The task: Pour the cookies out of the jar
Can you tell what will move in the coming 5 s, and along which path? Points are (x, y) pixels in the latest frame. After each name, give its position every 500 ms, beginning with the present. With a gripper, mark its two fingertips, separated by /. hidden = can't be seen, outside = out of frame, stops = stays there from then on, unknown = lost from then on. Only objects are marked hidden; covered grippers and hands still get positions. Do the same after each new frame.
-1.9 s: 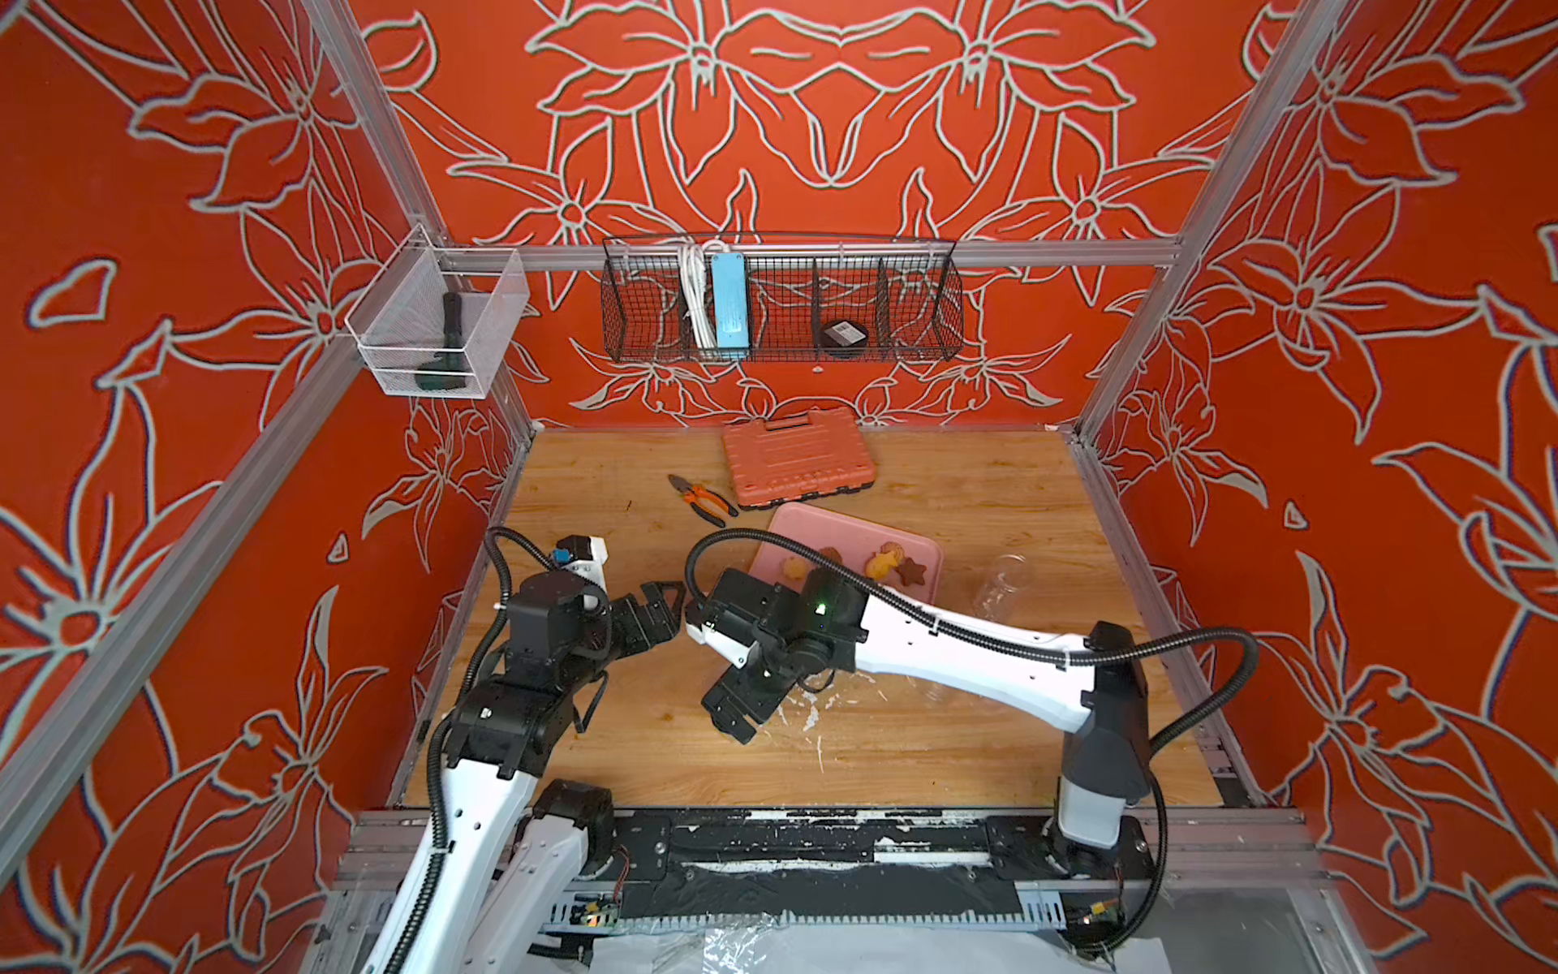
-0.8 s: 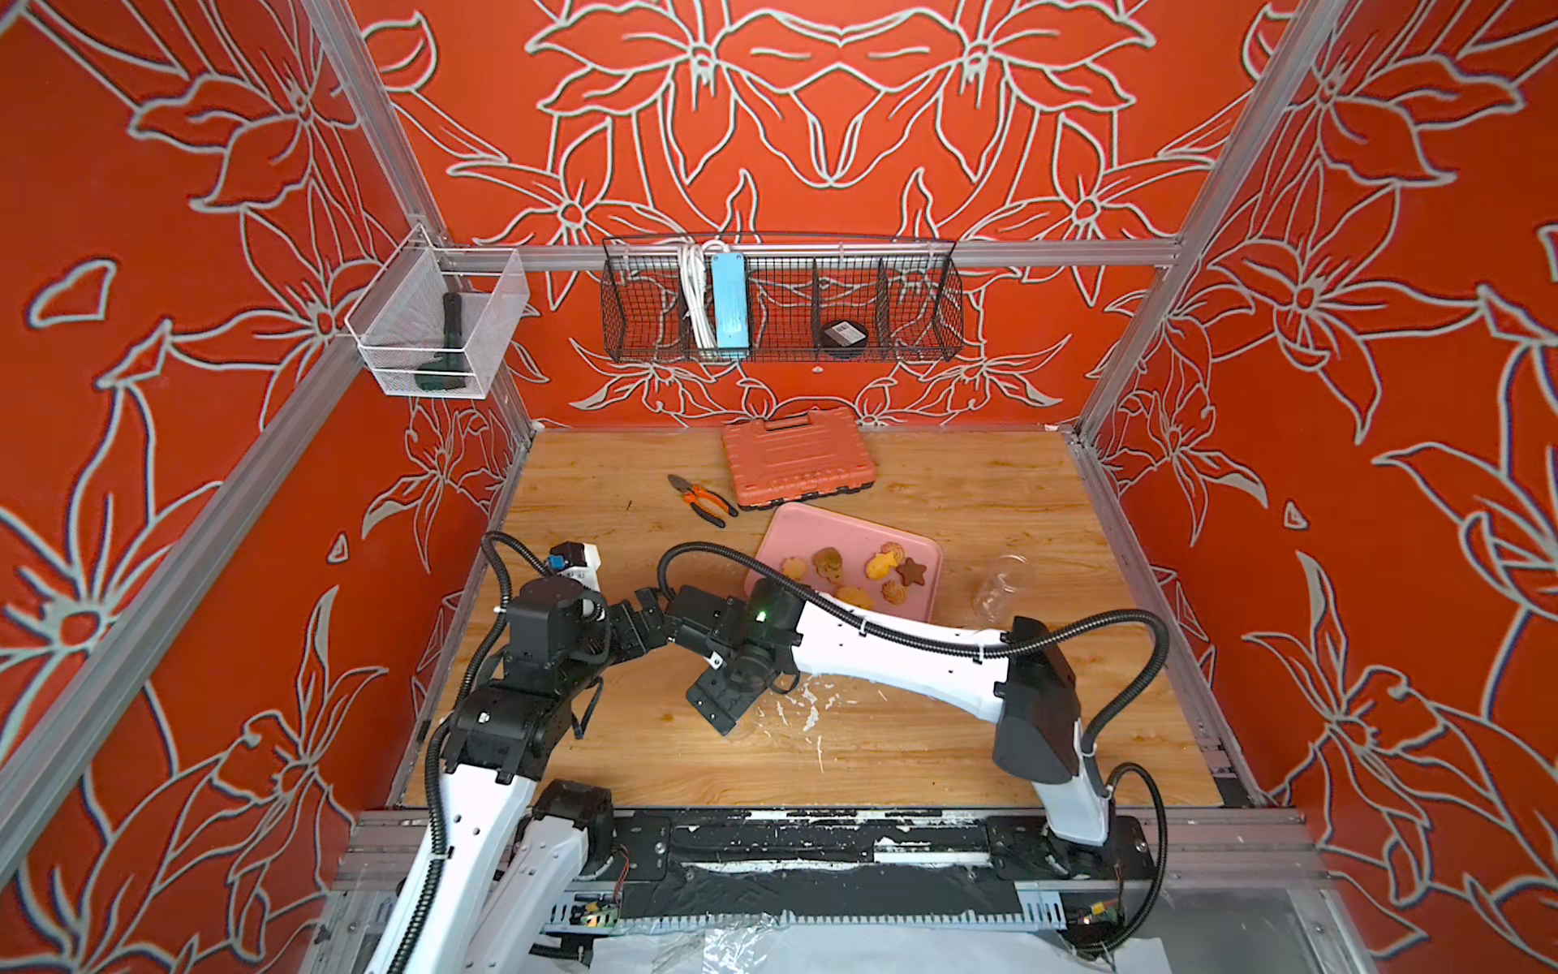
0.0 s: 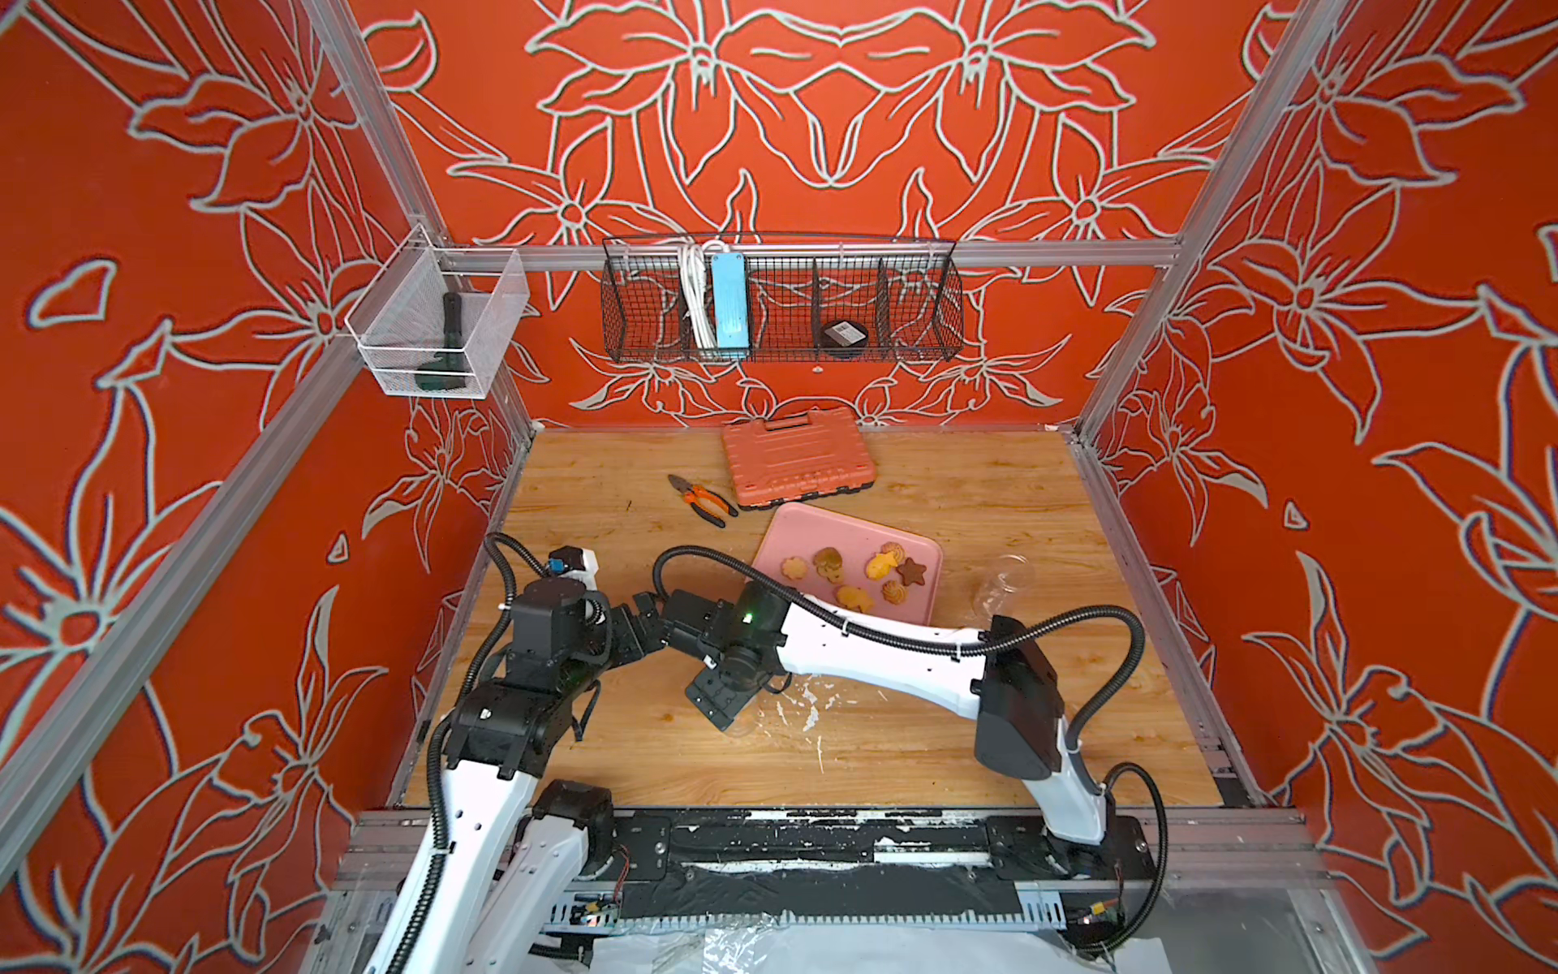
clear plastic jar: hidden hidden hidden (845, 631) (846, 597) (848, 563) (850, 537) (851, 544) (852, 550) (850, 557) (848, 565)
clear round jar lid: hidden hidden hidden (854, 614) (867, 585) (881, 556) (891, 535) (892, 543) (893, 550) (891, 560) (889, 571)
yellow cookies: hidden hidden hidden (837, 643) (836, 605) (834, 568) (833, 539) (835, 543) (837, 548) (835, 554) (833, 560)
left gripper: (669, 597)/(667, 636) (672, 597)/(669, 636) (698, 595)/(684, 634) (723, 594)/(699, 633) (757, 580)/(741, 614) (791, 566)/(784, 595) (819, 554)/(819, 579) stops
right gripper: (691, 696)/(723, 728) (699, 694)/(728, 721) (769, 653)/(796, 672) (840, 611)/(864, 623) (851, 576)/(870, 598) (863, 542)/(876, 573) (872, 515)/(881, 554) (872, 522)/(883, 559) (872, 528)/(884, 565) (871, 538)/(884, 573) (869, 547)/(884, 581)

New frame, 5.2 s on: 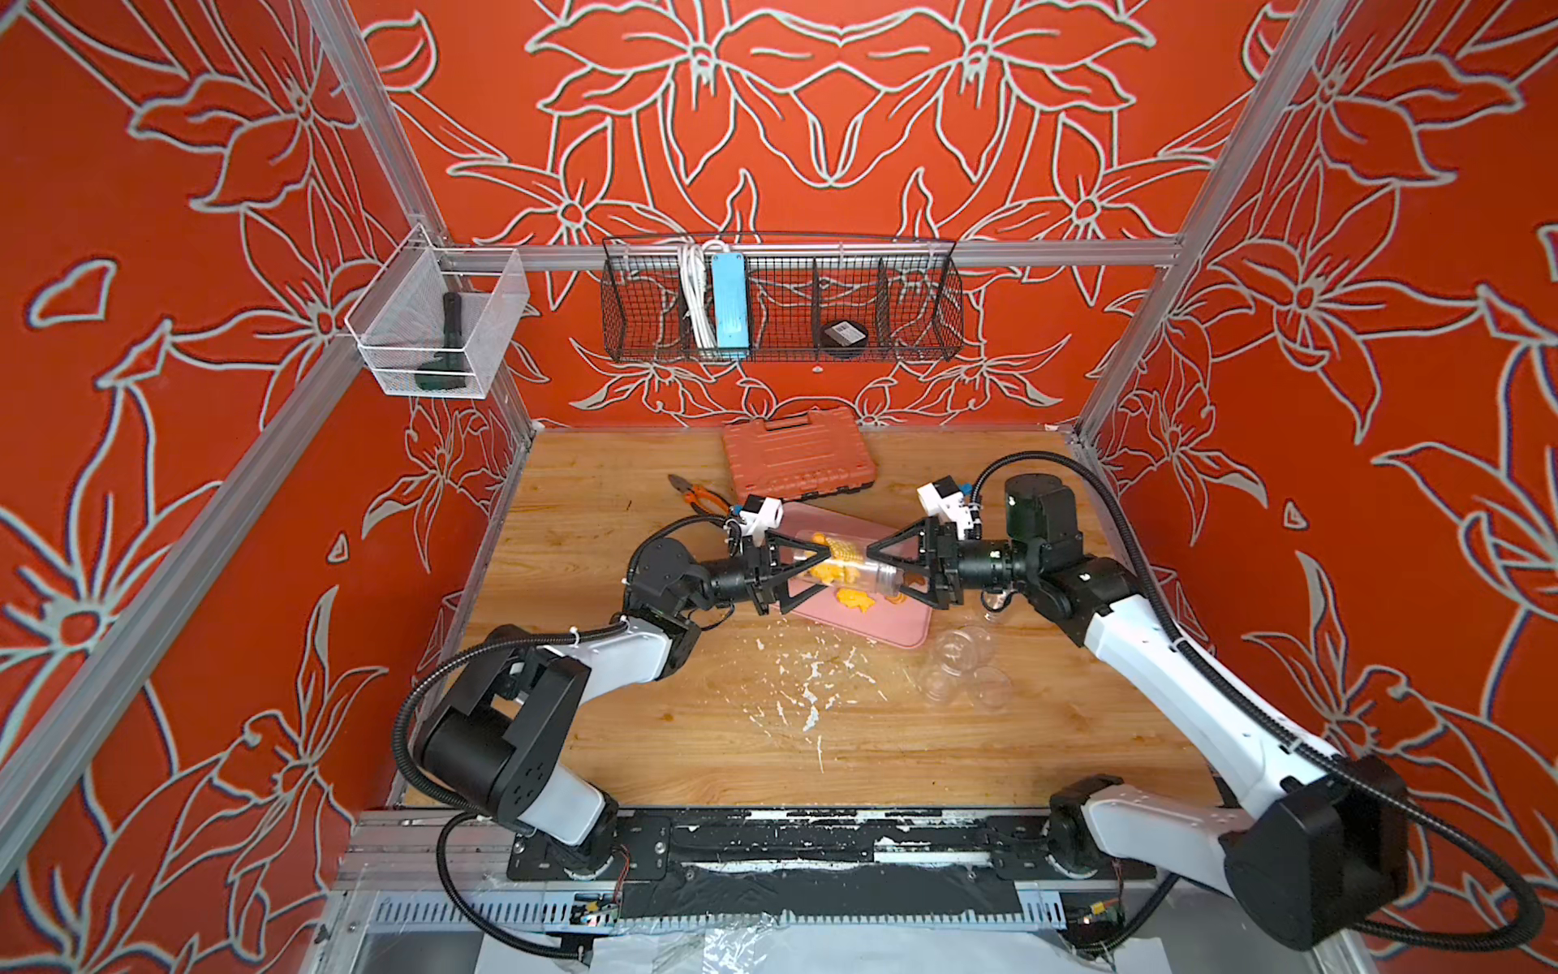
clear plastic jar: (847, 567) (844, 570) (840, 572) (837, 572) (835, 572) (830, 572) (820, 569) (791, 551) (758, 537) stops
clear round jar lid: (889, 575) (885, 576) (882, 577) (876, 575) (874, 575) (886, 571) (895, 576) (882, 616) (845, 678) (833, 696) (833, 697)
yellow cookies: (833, 562) (829, 567) (826, 572) (823, 570) (821, 570) (814, 571) (803, 569) (777, 552) (746, 541) stops
left gripper: (830, 553)/(825, 582) (824, 555)/(821, 584) (819, 557)/(816, 587) (815, 555)/(813, 587) (813, 557)/(811, 587) (806, 556)/(806, 589) (795, 552)/(796, 586) (764, 535)/(770, 569) (734, 524)/(742, 558) stops
right gripper: (869, 550)/(884, 584) (870, 551)/(884, 584) (871, 553)/(884, 584) (859, 555)/(876, 587) (859, 557)/(874, 585) (874, 559)/(882, 578) (885, 567)/(890, 581) (871, 612)/(879, 624) (834, 676)/(848, 690) (820, 696)/(840, 706) (814, 694)/(840, 702)

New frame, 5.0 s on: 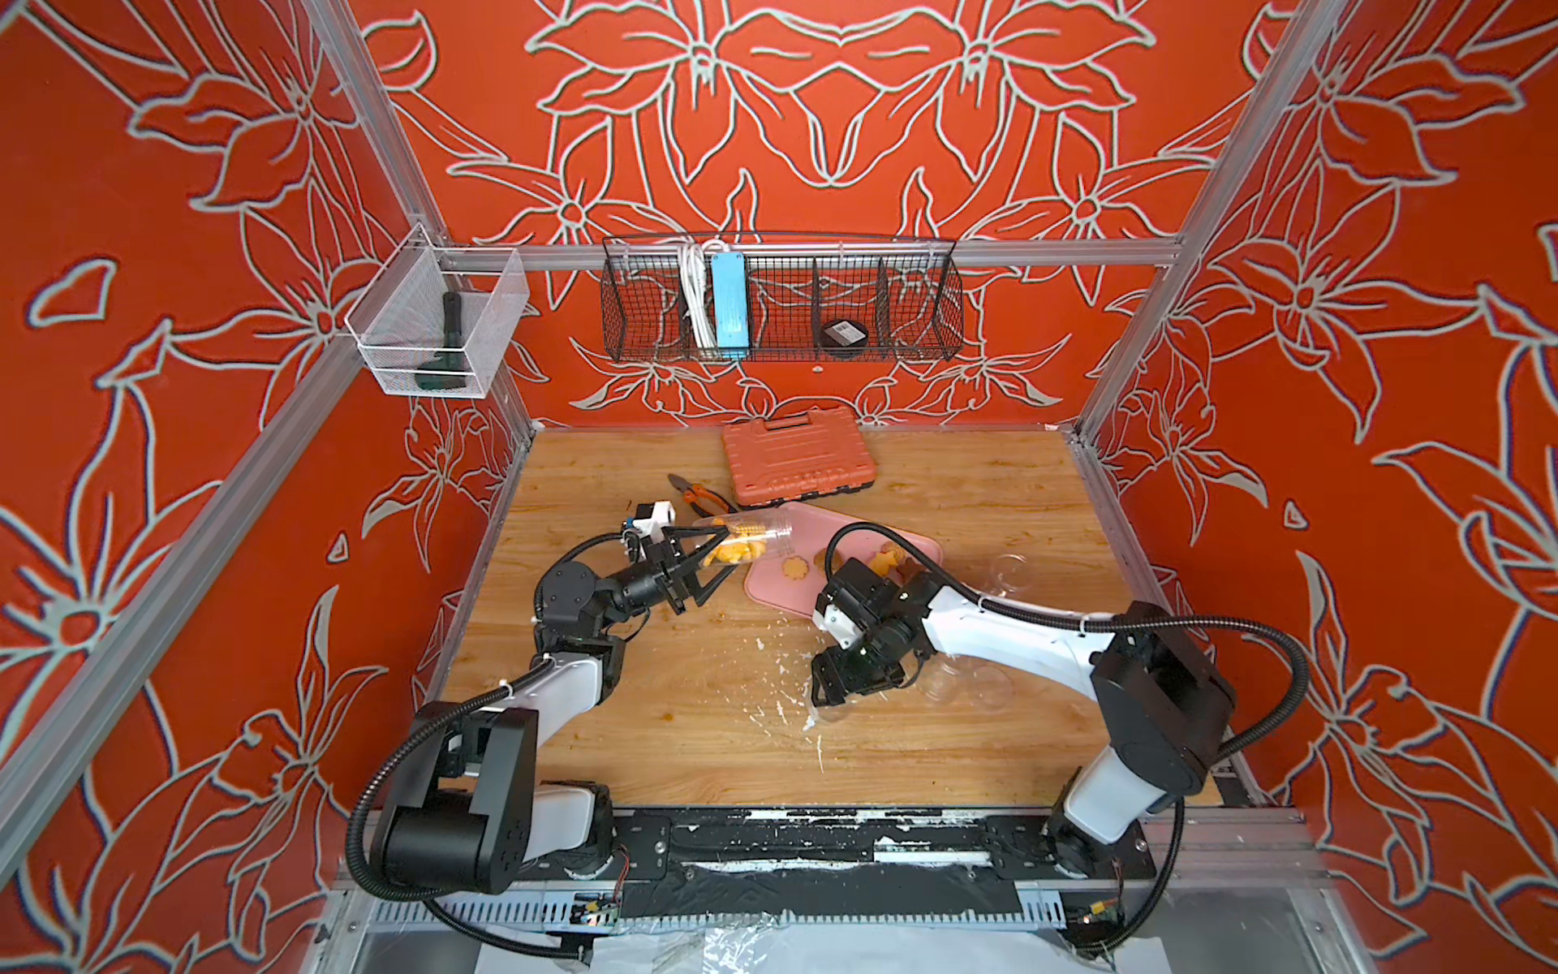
clear plastic jar: (750, 543) (750, 545) (759, 541) (773, 556) stops
yellow cookies: (738, 548) (738, 550) (747, 544) (763, 559) (774, 569) (774, 570) (774, 568) stops
left gripper: (725, 531)/(735, 565) (725, 533)/(735, 567) (739, 524)/(744, 558) (761, 539)/(756, 571) (773, 550)/(764, 581) stops
right gripper: (813, 696)/(840, 704) (820, 658)/(844, 674) (879, 603)/(902, 624) stops

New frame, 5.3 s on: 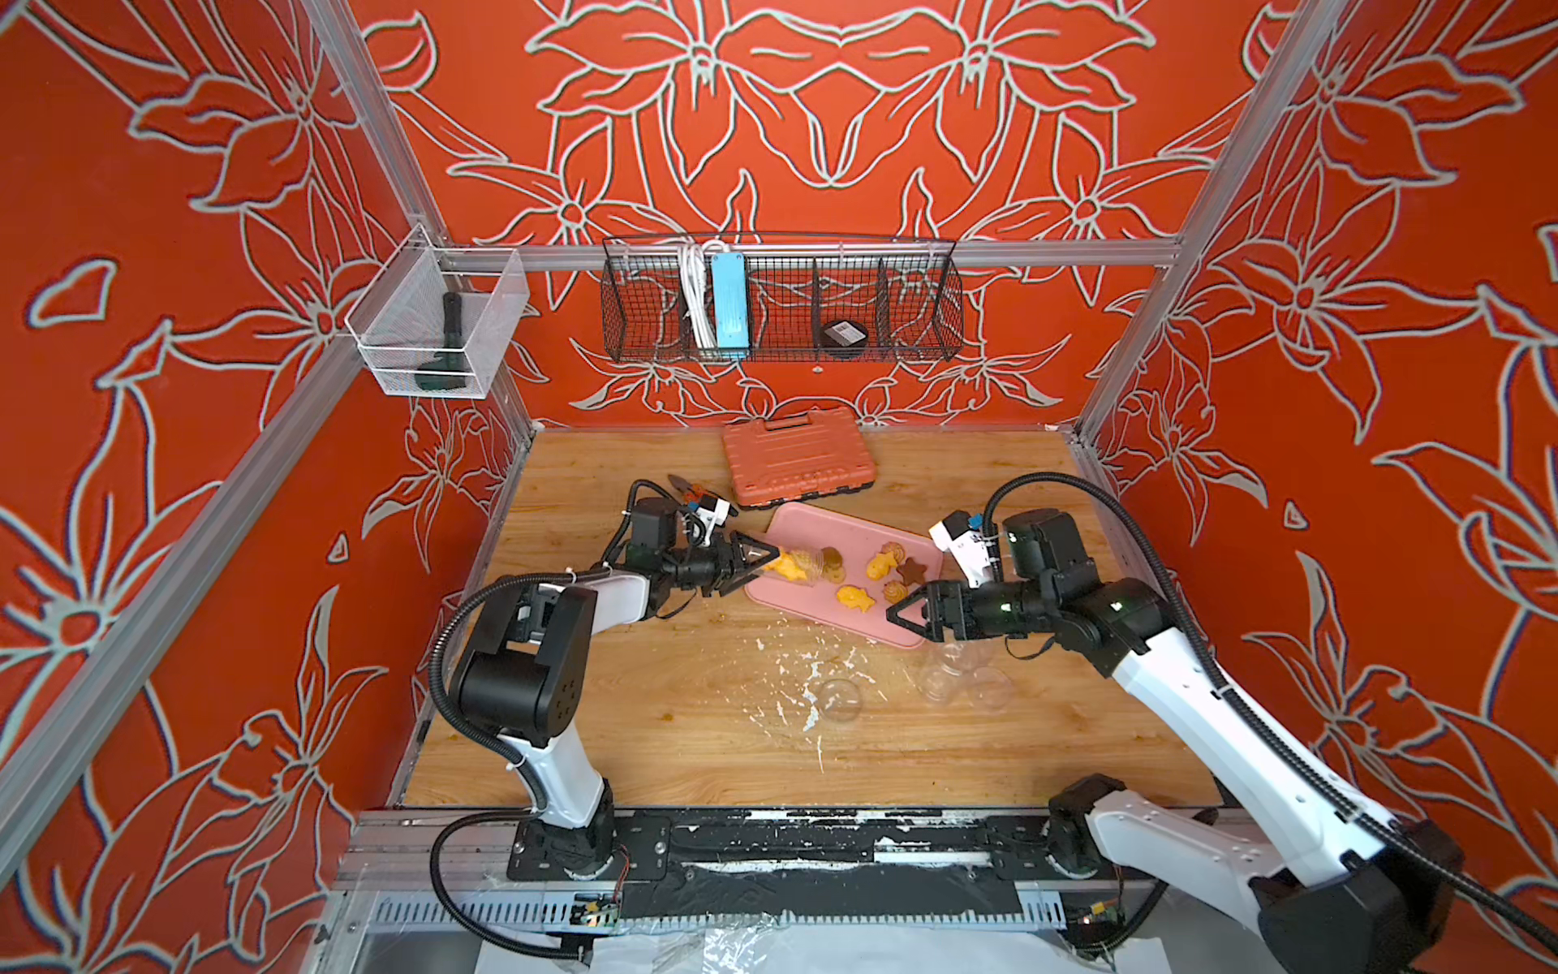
clear plastic jar: (784, 562) (787, 562) (788, 561) (787, 562) (789, 558) (786, 550) (779, 541) (769, 544) (766, 555) (786, 563) (817, 570)
yellow cookies: (789, 565) (821, 578) stops
left gripper: (777, 550)/(762, 575) (781, 548)/(768, 575) (781, 549)/(771, 575) (781, 549)/(768, 575) (779, 545)/(767, 572) (777, 539)/(766, 563) (769, 532)/(757, 555) (758, 536)/(742, 559) (755, 549)/(744, 572) (771, 553)/(767, 580) (800, 558)/(799, 584)
right gripper: (889, 611)/(908, 628) (889, 612)/(911, 630) (891, 614)/(913, 633) (891, 614)/(913, 633) (891, 616)/(913, 633) (892, 618)/(914, 635) (893, 618)/(914, 635) (890, 610)/(911, 628) (884, 589)/(905, 609) (878, 569)/(898, 590) (875, 561)/(894, 583)

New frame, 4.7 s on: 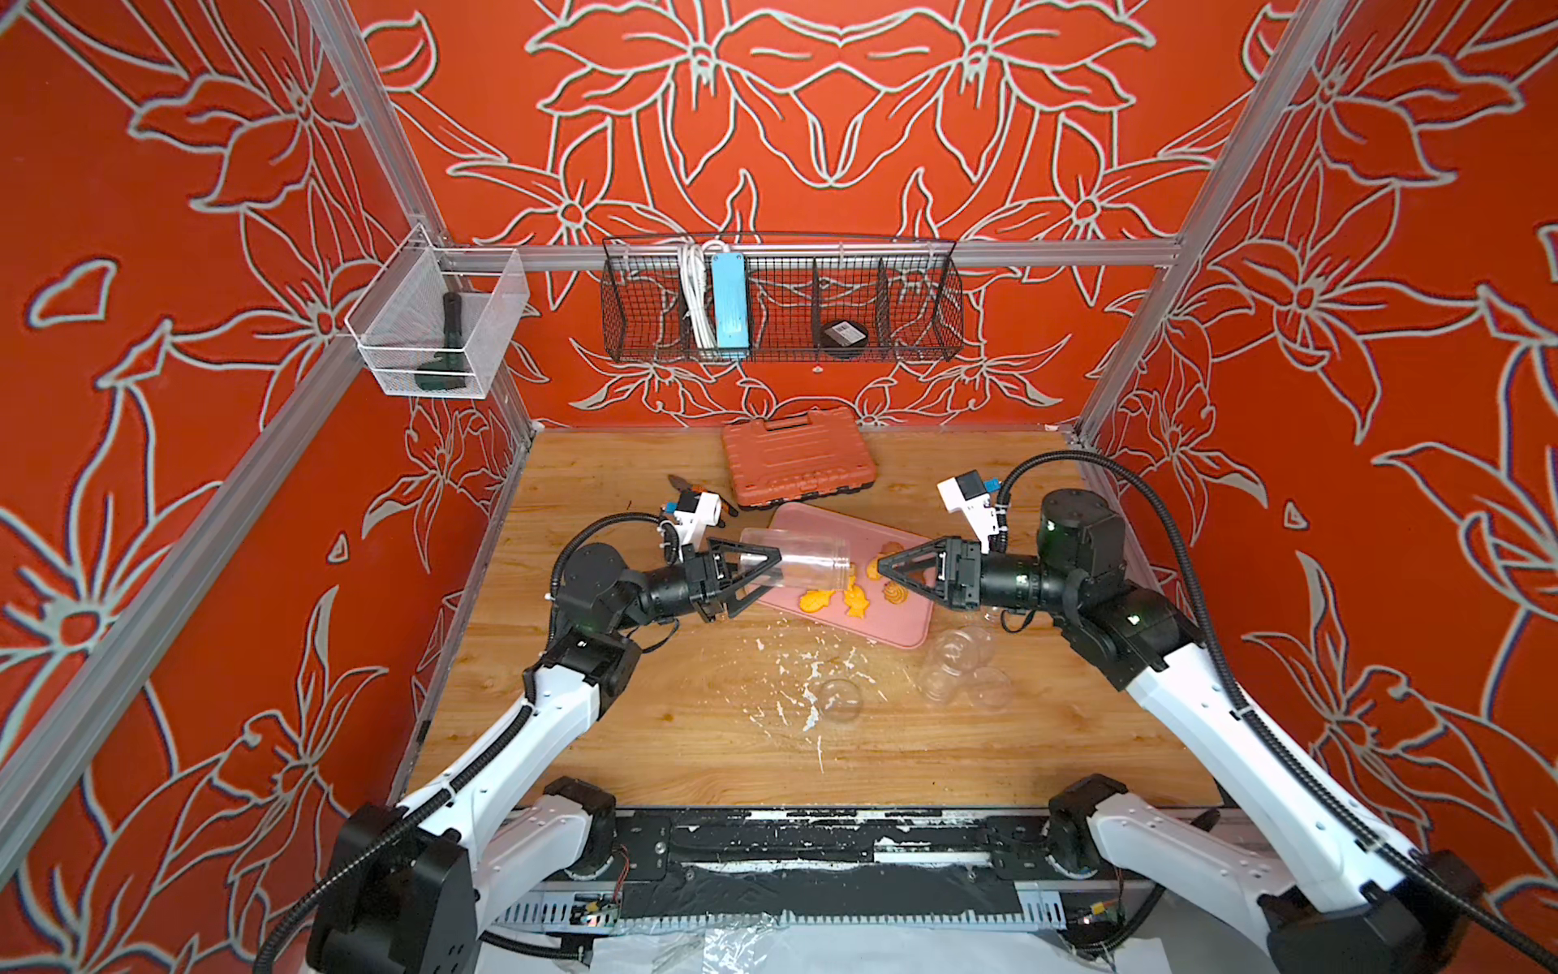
clear plastic jar: (796, 565) (828, 572) (835, 573) (841, 574) (845, 575) (845, 575) (845, 577) (834, 598) (816, 620) (797, 651) (794, 678)
left gripper: (779, 553)/(777, 582) (811, 560)/(811, 584) (819, 561)/(818, 585) (826, 562)/(824, 586) (832, 565)/(830, 587) (833, 565)/(832, 587) (833, 563)/(823, 598) (804, 574)/(786, 608) (755, 582)/(732, 620) (720, 588)/(701, 633) (702, 589)/(687, 640)
right gripper: (876, 562)/(896, 584) (874, 560)/(893, 582) (868, 562)/(886, 582) (862, 564)/(880, 582) (857, 565)/(872, 582) (859, 567)/(869, 582) (862, 570)/(871, 584) (848, 588)/(859, 603) (824, 606)/(838, 621) (787, 642)/(806, 656) (775, 675)/(801, 683)

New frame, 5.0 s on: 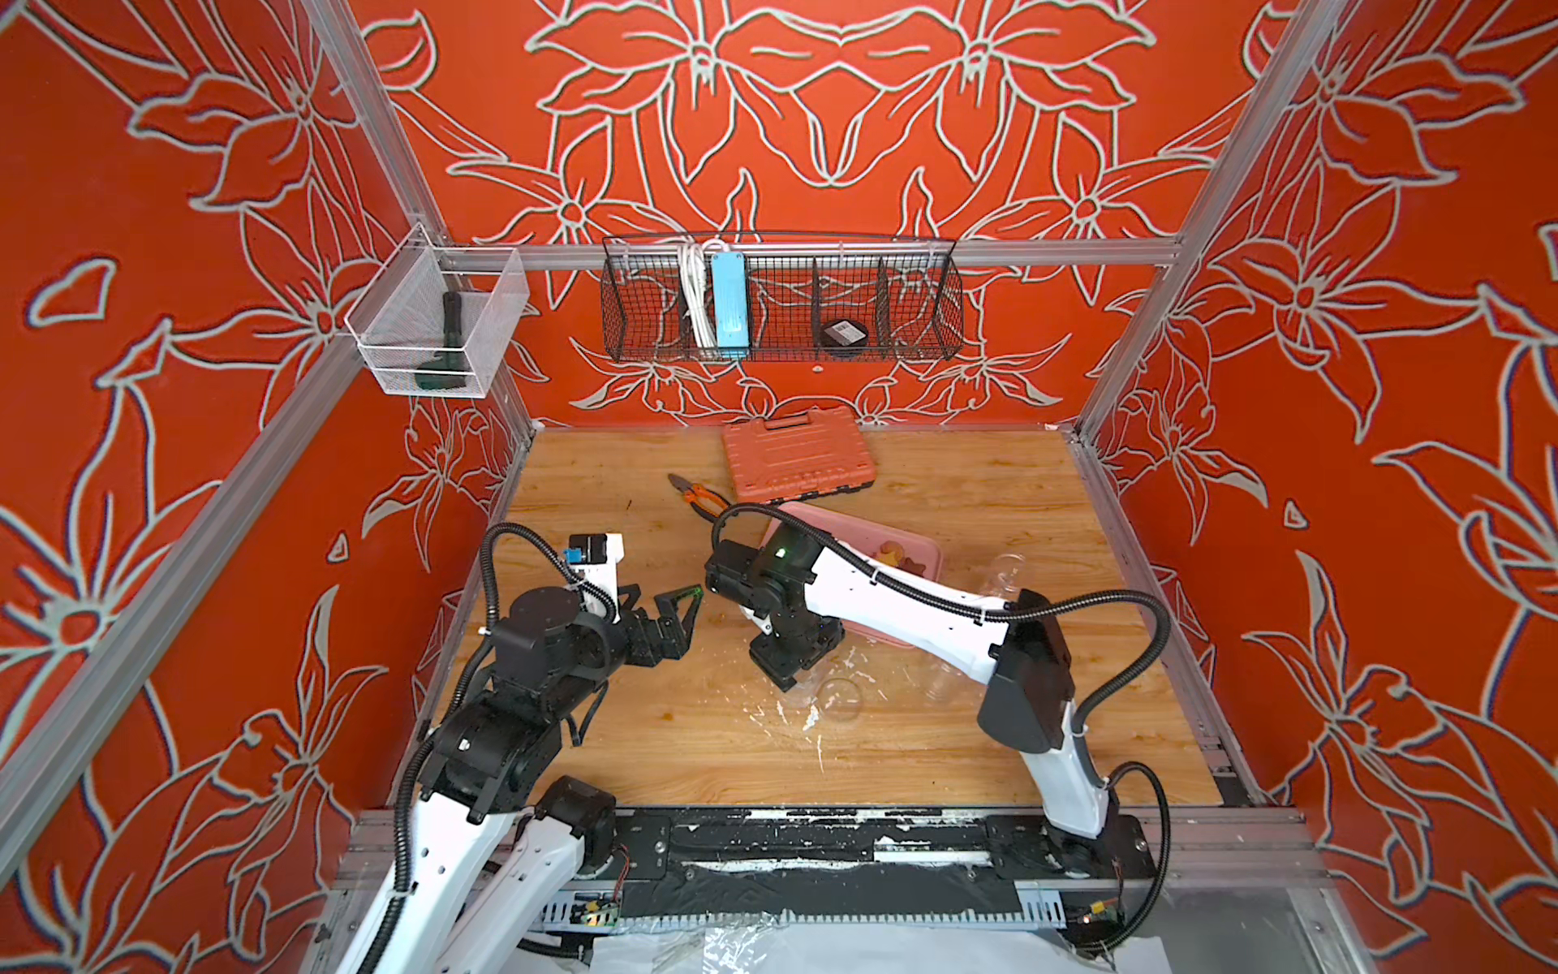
left gripper: (701, 589)/(686, 640) (701, 597)/(689, 648) (699, 597)/(689, 648) (699, 596)/(689, 647) (699, 595)/(689, 644) (699, 593)/(689, 643) (699, 592)/(689, 642) (702, 594)/(692, 640) (702, 593)/(693, 640) (691, 576)/(690, 620) (679, 548)/(689, 589)
right gripper: (774, 677)/(801, 684) (772, 680)/(801, 684) (769, 682)/(802, 683) (759, 691)/(815, 669) (758, 676)/(807, 663) (776, 643)/(811, 650) (828, 599)/(855, 619) (886, 554)/(920, 581) (925, 531)/(956, 570) (970, 518)/(978, 566) (993, 497)/(986, 548)

